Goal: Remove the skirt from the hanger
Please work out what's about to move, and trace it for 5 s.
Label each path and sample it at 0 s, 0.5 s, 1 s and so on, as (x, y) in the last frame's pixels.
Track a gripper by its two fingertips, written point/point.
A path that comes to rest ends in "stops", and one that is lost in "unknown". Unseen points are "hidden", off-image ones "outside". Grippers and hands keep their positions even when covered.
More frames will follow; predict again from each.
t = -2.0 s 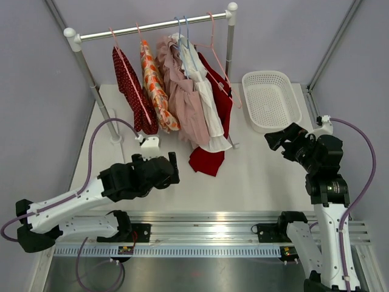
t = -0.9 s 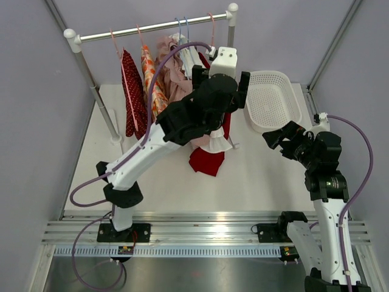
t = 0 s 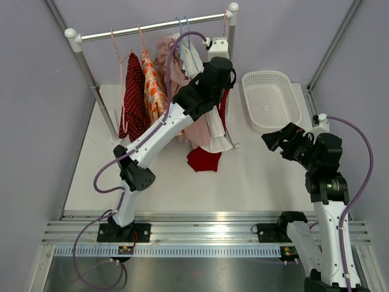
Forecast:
dark red skirt: (210, 116) (210, 110) (220, 112) (222, 117) (214, 127) (207, 132) (216, 136) (237, 143) (255, 133) (270, 95) (271, 92)
white ruffled skirt: (202, 96) (199, 95) (199, 97) (197, 99) (191, 101) (182, 105) (186, 106) (191, 97) (184, 98) (191, 96) (186, 96)
dusty pink ruffled skirt: (182, 92) (181, 90) (181, 93) (180, 94) (175, 92) (167, 95) (169, 98) (173, 93) (166, 93) (172, 92) (167, 92)
orange floral skirt: (157, 92) (154, 90) (156, 91) (156, 91) (152, 91) (146, 94) (151, 96) (155, 92) (147, 94) (155, 92) (150, 93)
pink wire hanger: (224, 66) (220, 58) (225, 58) (225, 57) (218, 55) (209, 51) (205, 52) (219, 84) (211, 120) (195, 136) (204, 135)
blue wire hanger: (192, 64) (189, 64) (188, 64) (187, 64) (183, 65) (173, 66) hidden (176, 66) stops
blue wire hanger: (182, 64) (181, 64) (181, 65) (180, 66) (176, 66) (167, 67) hidden (168, 67) stops
pink wire hanger: (148, 72) (147, 71) (146, 71) (146, 72) (144, 72) (140, 73) (144, 73) (147, 71) (142, 72) stops
robot's left gripper: (224, 73)/(224, 73) (222, 68)/(222, 68) (229, 62)/(229, 62) (230, 69)/(230, 69) (227, 68)/(227, 68) (221, 64)/(221, 64) (213, 59)/(214, 59) (221, 92)/(221, 92) (213, 129)/(213, 129) (189, 155)/(190, 155) (208, 139)/(208, 139)
robot's right gripper: (264, 135)/(280, 142) (234, 120)/(251, 120) (219, 121)/(239, 119) (223, 121)/(223, 121) (213, 134)/(213, 134) (210, 142)/(210, 142) (222, 153)/(222, 153) (236, 137)/(236, 137) (266, 109)/(266, 109) (298, 34)/(298, 34) (294, 51)/(294, 51)

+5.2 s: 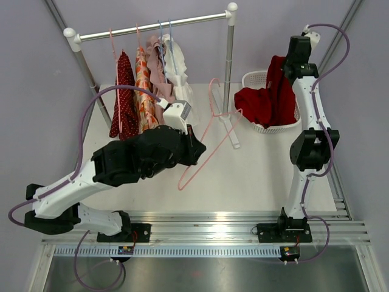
white ruffled skirt: (181, 96) (183, 98) (185, 99) (188, 99) (188, 100) (189, 100) (194, 100) (191, 99) (191, 98) (194, 96) (194, 94)
dusty pink ruffled skirt: (162, 92) (164, 93) (167, 94) (170, 95) (171, 95) (171, 95) (175, 95) (171, 95) stops
orange floral skirt: (145, 94) (147, 94) (148, 93) (151, 93) (152, 94) (153, 95) (157, 95) (153, 93) stops
red polka-dot skirt: (124, 97) (126, 97) (127, 97) (131, 97) (132, 99) (132, 100) (137, 99) (133, 98) stops
pink wire hanger: (210, 133) (210, 106) (216, 77) (220, 54) (218, 57) (217, 60) (221, 59) (219, 56) (221, 55) (219, 58) (219, 59)
blue wire hanger: (174, 67) (175, 67) (176, 67) (177, 67) (177, 67) (177, 67) hidden hidden (177, 65) (179, 57) (182, 51)
robot's left gripper: (204, 147)/(205, 147) (192, 110)/(192, 110) (211, 69)/(211, 69) (220, 65)/(220, 65) (208, 78)/(227, 75) (167, 57)/(187, 51) (176, 63)/(194, 59) (172, 63)/(186, 59) (179, 64)/(179, 64) (189, 57)/(189, 57) (189, 54)/(189, 54)
robot's right gripper: (290, 66)/(290, 66) (267, 108)/(284, 119) (269, 116)/(287, 126) (270, 126)/(288, 135) (270, 127)/(288, 136) (269, 130)/(287, 138) (270, 135)/(288, 143) (270, 135)/(289, 143) (270, 136)/(289, 144) (242, 111)/(259, 112) (176, 116)/(198, 109)

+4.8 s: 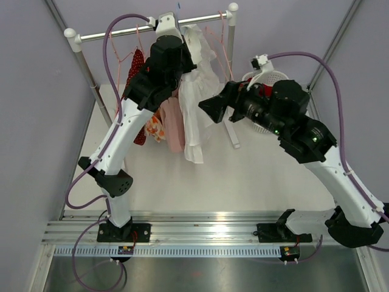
white ruffled skirt: (198, 92) (189, 96) (189, 108) (201, 110) (189, 112) (182, 115) (180, 105) (195, 110) (218, 125) (251, 129) (294, 96)
dusty pink ruffled skirt: (170, 96) (165, 96) (167, 98) (171, 97) (164, 96) (154, 92) (160, 96) (167, 94) (172, 93) (174, 91) (171, 96)
red polka-dot skirt: (134, 98) (132, 97) (132, 102) (135, 97) (130, 97) (130, 105) (136, 102) (133, 96) (130, 95) (129, 93) (131, 100)
blue wire hanger: (182, 52) (181, 50) (183, 54) (182, 57) (172, 60) (175, 55) (156, 76) (158, 105) (169, 123) (181, 132) (182, 81)
pink wire hanger: (120, 80) (120, 80) (120, 80) (121, 79) (120, 79) (118, 81) (128, 79) (127, 78) (123, 77) stops
robot's left gripper: (189, 54)/(189, 54) (186, 54)/(186, 54) (188, 62)/(189, 62) (187, 61)/(187, 61) (175, 62)/(175, 62) (171, 41)/(171, 41) (167, 66)/(167, 66) (195, 135)/(195, 135) (180, 153)/(180, 153) (190, 124)/(190, 124) (191, 67)/(191, 67)
robot's right gripper: (200, 102)/(220, 97) (181, 121)/(184, 120) (191, 133)/(191, 133) (203, 155)/(203, 155) (190, 161)/(190, 161) (191, 188)/(191, 188) (210, 173)/(210, 173) (202, 135)/(202, 135) (228, 125)/(228, 125) (297, 68)/(297, 68) (308, 22)/(308, 22)

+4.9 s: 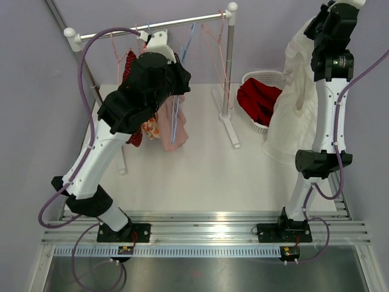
white ruffled skirt: (295, 94) (287, 105) (284, 109) stops
dusty pink ruffled skirt: (170, 96) (177, 94) (174, 92) (173, 97) (171, 96) (170, 96) (173, 98) (175, 95) (173, 89) (177, 90) (176, 94)
blue wire hanger: (181, 84) (187, 59) (194, 58) (195, 63) (194, 61) (193, 62) (191, 64) (196, 64) (199, 63) (194, 64) (194, 64)
blue wire hanger: (155, 69) hidden (157, 68) hidden (156, 68) (156, 69) (156, 69) (158, 68) (158, 52) (165, 51) (165, 55)
robot's left gripper: (189, 75)/(189, 75) (191, 45)/(191, 45) (203, 49)/(205, 48) (198, 60)/(210, 54) (165, 64)/(179, 58) (155, 79)/(170, 75) (150, 75)/(164, 71) (167, 71)/(167, 71) (164, 56)/(164, 56) (172, 59)/(172, 59) (171, 61)/(171, 61)
robot's right gripper: (315, 19)/(315, 19) (256, 95)/(271, 105) (261, 89)/(277, 97) (267, 97)/(284, 105) (267, 111)/(285, 118) (266, 117)/(284, 124) (265, 119)/(283, 126) (265, 121)/(283, 129) (261, 108)/(279, 110) (190, 107)/(212, 94) (165, 128)/(188, 116)

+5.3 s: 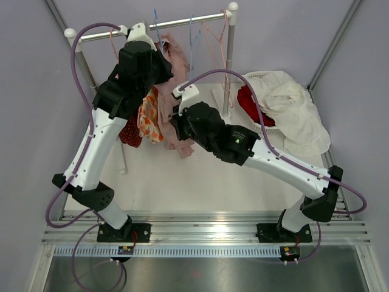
dusty pink ruffled skirt: (175, 96) (181, 98) (191, 112) (197, 137) (196, 147) (196, 158) (214, 154) (242, 144) (275, 121) (295, 96) (277, 109)
orange floral skirt: (149, 95) (153, 93) (156, 92) (163, 105) (168, 101) (172, 97) (169, 98) (167, 102) (163, 105) (159, 106) (162, 106)
red polka-dot skirt: (129, 99) (131, 98) (134, 101) (139, 118) (139, 111) (140, 104) (140, 106) (143, 111) (140, 112) (133, 109) (138, 109)
pink wire hanger: (219, 58) (221, 58) (226, 66) (242, 93) (244, 84) (246, 75) (244, 65) (243, 58) (242, 52) (242, 50) (245, 51)
blue wire hanger: (194, 63) (196, 63) (201, 70) (211, 96) (214, 87) (216, 78) (218, 68) (221, 64) (222, 57) (221, 53) (223, 57)
blue wire hanger: (164, 58) (163, 58) (165, 79) (156, 113) (159, 96) (163, 80) (166, 73) (172, 73) (175, 75) (180, 75) (188, 69)
pink wire hanger: hidden hidden hidden (149, 102) (151, 93) (153, 84) (151, 83) (150, 86) (147, 88) stops
pink wire hanger: (120, 79) (121, 79) (123, 87) (125, 106) (129, 95) (134, 85) (134, 84) (137, 88) (134, 90) (127, 90) (129, 88)
white and chrome clothes rack: (159, 82) (159, 82) (163, 89) (169, 113) (175, 104) (181, 95) (183, 86) (185, 83) (185, 80) stops
robot's left gripper: (170, 65)/(171, 65) (169, 58)/(169, 58) (176, 68)/(176, 68) (154, 121)/(154, 121) (168, 115)/(168, 115) (172, 83)/(172, 83) (158, 70)/(158, 70) (173, 81)/(173, 81) (174, 84)/(174, 84) (176, 83)/(176, 83) (192, 73)/(194, 73)
robot's right gripper: (173, 120)/(173, 120) (187, 154)/(187, 154) (192, 162)/(192, 162) (188, 142)/(188, 142) (192, 166)/(192, 166) (195, 182)/(195, 182) (208, 173)/(208, 173) (254, 124)/(254, 124) (316, 38)/(316, 38) (307, 19)/(307, 19) (266, 93)/(284, 101)

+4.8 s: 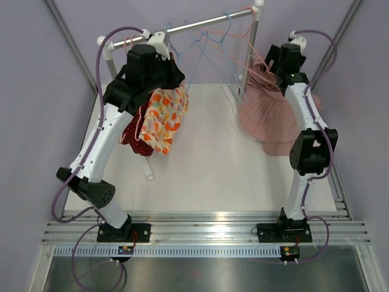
orange floral skirt: (163, 107) (160, 104) (161, 102) (162, 100) (168, 100) (162, 99) (162, 96) (164, 97) (166, 98) (172, 90) (174, 91)
red polka-dot skirt: (137, 111) (139, 106) (140, 106) (142, 108) (149, 108) (144, 108) (145, 107) (145, 106) (145, 106) (147, 108) (141, 108)
pink wire hanger: (146, 86) (147, 85) (146, 84) (146, 84) (149, 83) (148, 82) (149, 80) (153, 77) (158, 73) (159, 62) (160, 61)
pink wire hanger: (128, 89) (132, 85) (133, 86) (136, 87) (144, 86) (145, 85) (146, 85) (146, 85) (146, 84) (142, 86) (130, 88)
robot's left gripper: (184, 77)/(184, 77) (193, 76)/(212, 76) (194, 83)/(219, 84) (144, 82)/(170, 79) (143, 93)/(169, 91) (149, 88)/(175, 86) (155, 89)/(180, 87) (153, 87)/(177, 84) (160, 80)/(161, 80) (164, 69)/(164, 69) (168, 69)/(168, 69)
robot's right gripper: (268, 64)/(287, 71) (279, 82)/(299, 92) (288, 91)/(310, 102) (293, 100)/(315, 111) (289, 107)/(311, 117) (289, 108)/(312, 118) (290, 109)/(313, 119) (290, 110)/(313, 119) (291, 111)/(314, 120) (264, 107)/(284, 105) (209, 128)/(228, 110)

